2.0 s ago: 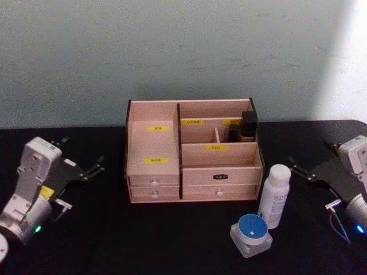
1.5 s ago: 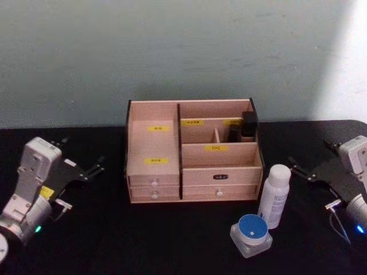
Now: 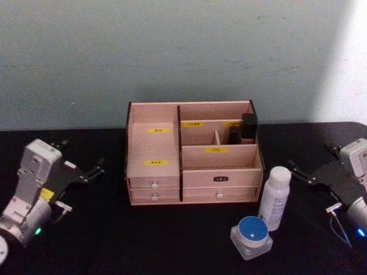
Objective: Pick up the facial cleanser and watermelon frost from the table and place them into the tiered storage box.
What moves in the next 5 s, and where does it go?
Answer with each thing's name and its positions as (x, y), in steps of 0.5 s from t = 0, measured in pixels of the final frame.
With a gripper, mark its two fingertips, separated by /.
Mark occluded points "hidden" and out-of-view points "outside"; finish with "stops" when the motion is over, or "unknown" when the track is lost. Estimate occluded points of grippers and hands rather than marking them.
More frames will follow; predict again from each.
white bottle: (275, 197) (275, 197) (275, 197) (275, 197) (275, 197) (275, 197) (275, 197) (274, 197) (274, 197) (276, 195) (274, 180)
robot's right gripper: (292, 159)/(326, 141) (296, 177)/(328, 158) (304, 202)/(334, 179) (293, 218)/(320, 194) (276, 211)/(302, 189) (266, 201)/(291, 181) (261, 197)/(287, 178) (262, 197)/(287, 178) (267, 193)/(282, 181) (267, 192)/(283, 181) (277, 178)/(292, 165)

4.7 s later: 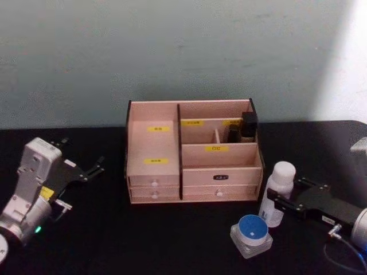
white bottle: (278, 194) (272, 171) (267, 148) (242, 128) (222, 113) (212, 107) (208, 106) (206, 108) (205, 113) (207, 120) (208, 125)
robot's right gripper: (271, 189)/(287, 177) (277, 169)/(293, 155) (260, 139)/(276, 127) (233, 115)/(248, 104) (215, 106)/(231, 97) (205, 100)/(220, 91) (201, 99)/(216, 90) (200, 102)/(215, 92) (198, 108)/(213, 98) (200, 113)/(216, 104) (201, 117)/(216, 108)

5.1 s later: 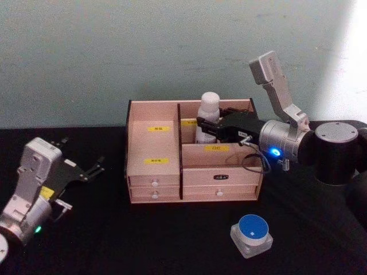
robot's right gripper: (200, 118)/(215, 109) (200, 121)/(215, 112) (198, 122)/(216, 111) (195, 124)/(220, 109) (200, 125)/(224, 109) (221, 148)/(244, 129) (235, 185)/(256, 162) (236, 211)/(257, 187) (234, 223)/(254, 199) stops

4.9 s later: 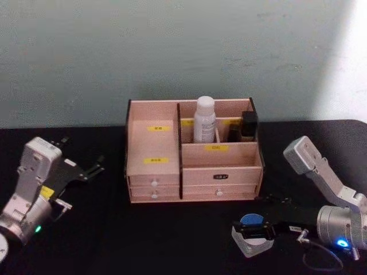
clear jar with blue lid: (252, 235) (252, 237) (252, 237) (252, 237) (252, 237) (252, 234) (253, 234) (244, 225) (231, 213) (206, 184) (185, 162)
robot's right gripper: (236, 224)/(256, 199) (237, 226)/(257, 202) (238, 229)/(258, 205) (238, 234)/(258, 208) (238, 235)/(258, 209) (239, 233)/(256, 211) (240, 231)/(255, 212) (238, 227)/(252, 208) (220, 212)/(234, 192) (193, 181)/(208, 161) (170, 151)/(186, 133)

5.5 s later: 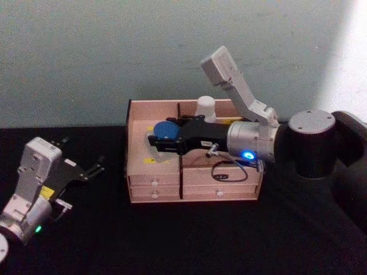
clear jar with blue lid: (165, 142) (157, 139) (158, 144) stops
robot's right gripper: (152, 137)/(168, 120) (143, 133)/(160, 118) (145, 137)/(161, 122) (145, 137)/(161, 122) (142, 140)/(165, 120) (144, 135)/(167, 114) (169, 106)/(195, 88) (229, 95)/(260, 83) (269, 100)/(304, 92) (279, 117)/(314, 111) (276, 127)/(310, 120)

